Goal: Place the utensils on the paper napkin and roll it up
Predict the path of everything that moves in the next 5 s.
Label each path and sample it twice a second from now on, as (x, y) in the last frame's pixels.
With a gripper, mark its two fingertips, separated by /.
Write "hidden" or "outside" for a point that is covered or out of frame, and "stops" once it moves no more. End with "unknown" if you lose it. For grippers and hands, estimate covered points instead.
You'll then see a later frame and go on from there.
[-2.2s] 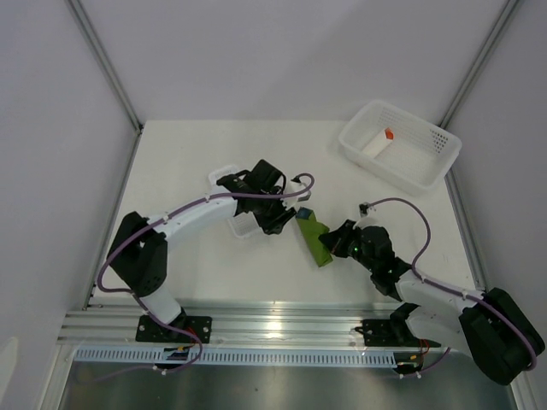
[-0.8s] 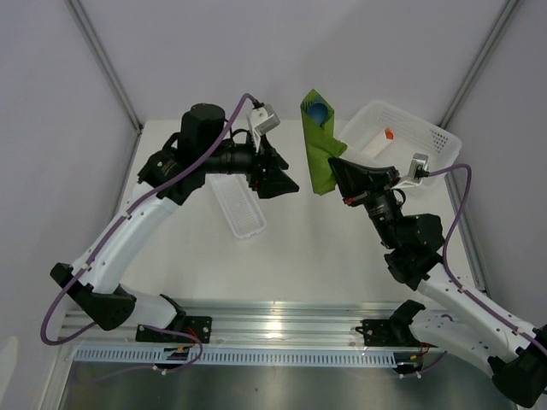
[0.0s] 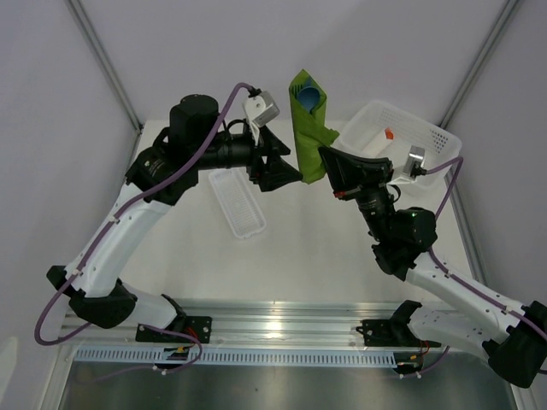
green napkin roll with blue utensils: (310, 128) (306, 121) (298, 120) (298, 124) (298, 129) (298, 131) (299, 136) (301, 139) (294, 137) (291, 131) (290, 128)
robot's left gripper: (291, 152)/(302, 175) (299, 154)/(308, 178) (305, 156)/(312, 176) (309, 165)/(309, 166) (305, 170)/(306, 171) (305, 171)/(305, 173) (303, 174)/(303, 176) (302, 176)/(303, 178) (295, 172)/(296, 173) (284, 157)/(285, 158) (288, 160)/(289, 162)
robot's right gripper: (322, 145)/(322, 145) (319, 141)/(319, 141) (312, 142)/(312, 142) (310, 143)/(310, 143) (322, 156)/(324, 151) (310, 165)/(323, 148) (302, 170)/(314, 147) (312, 156)/(312, 156) (319, 142)/(327, 136) (319, 163)/(322, 160) (288, 156)/(291, 152)

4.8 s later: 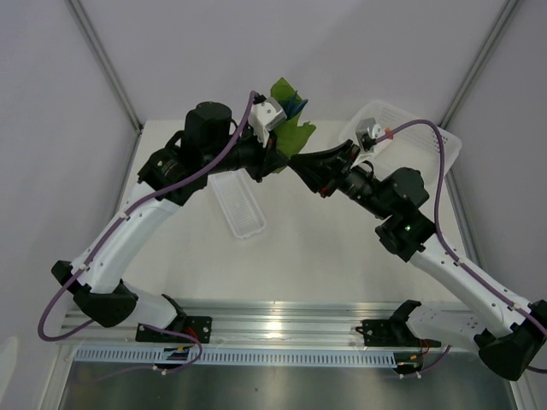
green napkin roll with blue utensils: (288, 126) (290, 131) (289, 136) (291, 143) (293, 152) (294, 159) (297, 166) (305, 196) (319, 230) (326, 227) (318, 212)
robot's left gripper: (286, 159)/(288, 160) (289, 165)/(290, 167) (291, 171)/(292, 172) (294, 180)/(294, 182) (294, 189)/(294, 191) (292, 197)/(292, 198) (287, 189)/(289, 214) (269, 187)/(269, 223) (279, 193)/(279, 228) (300, 191)/(302, 231) (309, 198)/(305, 243)
robot's right gripper: (289, 160)/(292, 156) (290, 148)/(293, 144) (291, 148)/(296, 142) (293, 156)/(298, 148) (291, 166)/(295, 157) (291, 171)/(291, 171) (297, 172)/(297, 171) (308, 206)/(308, 205) (320, 233)/(319, 232) (327, 229)/(327, 228) (318, 212)/(318, 211)

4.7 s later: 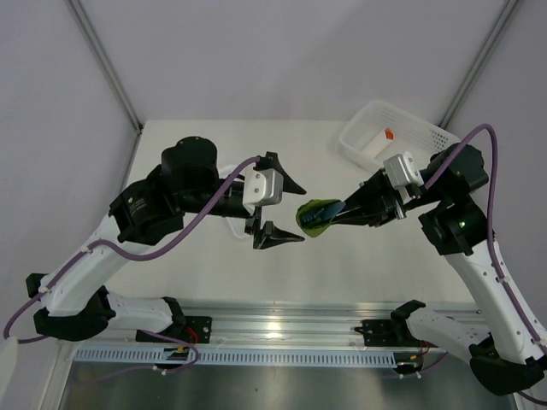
green napkin roll with blue utensils: (319, 217) (316, 207) (319, 191) (323, 176) (332, 169) (336, 169) (339, 166) (340, 164) (342, 173) (343, 176) (343, 179)
robot's left gripper: (306, 194)/(305, 237) (317, 195)/(313, 240) (322, 198)/(321, 221) (322, 193)/(322, 217) (319, 186)/(320, 210) (325, 175)/(325, 215) (329, 187)/(330, 205) (329, 193)/(329, 200) (330, 200)/(330, 200) (332, 208)/(332, 208) (332, 208)/(332, 209)
robot's right gripper: (321, 220)/(321, 219) (319, 211)/(319, 210) (319, 205)/(318, 203) (320, 188)/(320, 187) (326, 182)/(326, 181) (330, 184)/(330, 183) (332, 182)/(332, 181) (332, 179)/(332, 178) (331, 192)/(332, 172) (332, 209)/(335, 180) (326, 193)/(326, 189)

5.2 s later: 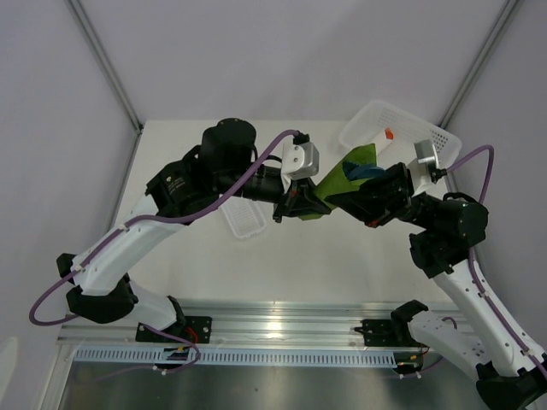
green napkin roll with blue utensils: (344, 180) (369, 143) (388, 127) (397, 131) (396, 141) (395, 147) (395, 152) (398, 153) (403, 154) (404, 160) (401, 168)
large white plastic basket: (399, 146) (399, 146) (399, 146) (399, 146) (399, 146) (399, 147) (400, 147) (404, 148) (410, 150) (411, 154) (409, 161)
white napkin roll with orange utensils: (378, 143) hidden hidden (378, 143) (378, 143) (378, 144) (378, 145) (381, 145) (387, 147) (387, 152) (385, 159)
robot's left gripper: (331, 209)/(331, 210) (318, 179)/(325, 219) (269, 157)/(286, 185) (253, 179)/(270, 197) (250, 187)/(267, 205) (248, 190)/(265, 207) (246, 190)/(263, 206) (243, 184)/(261, 199) (243, 179)/(261, 195) (247, 168)/(265, 183) (253, 166)/(270, 181)
robot's right gripper: (326, 191)/(326, 191) (339, 157)/(339, 157) (391, 134)/(391, 134) (395, 141)/(395, 141) (393, 145)/(393, 145) (390, 157)/(390, 157) (389, 158)/(389, 159) (390, 157)/(395, 164) (394, 155)/(404, 166) (396, 158)/(405, 168) (392, 169)/(401, 179)

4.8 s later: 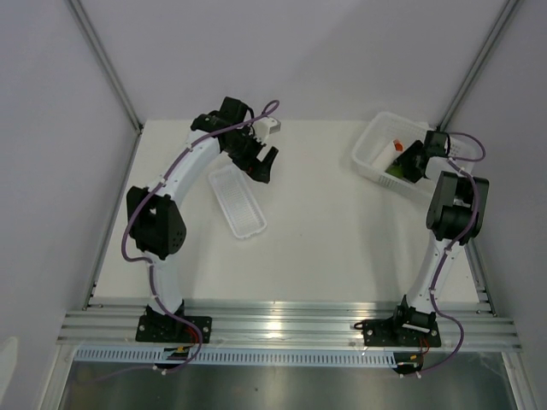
green napkin roll with blue utensils: (404, 164) (395, 177) (388, 185) (382, 187) (379, 188) (377, 189) (376, 190) (376, 192) (376, 193) (374, 191) (371, 186)
large white plastic basket: (412, 157) (402, 171) (395, 179) (391, 181) (388, 182) (386, 183) (385, 184) (385, 186) (384, 187) (383, 185) (380, 180)
white napkin roll with orange utensils: (387, 155) (379, 167) (373, 173) (368, 175) (365, 176) (363, 177) (362, 178) (363, 180) (363, 181) (361, 179) (356, 174)
robot's left gripper: (251, 166)/(268, 181) (276, 166)/(293, 181) (298, 156)/(315, 171) (323, 155)/(342, 170) (320, 162)/(339, 175) (323, 172)/(334, 178) (325, 172)/(329, 173) (325, 171)/(328, 172) (325, 172)/(328, 173) (321, 170)/(324, 171) (318, 168)/(321, 169)
robot's right gripper: (393, 165)/(402, 175) (378, 180)/(387, 190) (381, 183)/(391, 193) (373, 187)/(384, 196) (371, 188)/(381, 197) (368, 189)/(379, 197) (368, 190)/(378, 199) (368, 192)/(379, 201) (372, 191)/(381, 202) (380, 195)/(390, 207) (375, 193)/(386, 205)

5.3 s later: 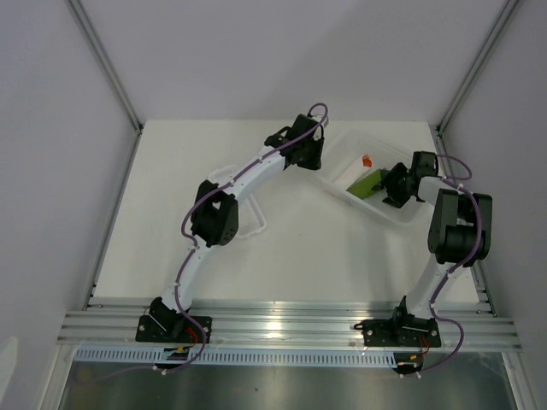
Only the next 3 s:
robot's left gripper: (316, 167)/(319, 168) (315, 166)/(318, 166) (315, 166)/(318, 166) (315, 166)/(319, 167) (311, 163)/(333, 173) (271, 124)/(296, 136) (186, 161)/(215, 170)
robot's right gripper: (373, 189)/(383, 200) (372, 185)/(381, 196) (372, 184)/(383, 195) (379, 175)/(392, 185) (397, 145)/(415, 155) (439, 145)/(464, 164) (451, 149)/(474, 170)

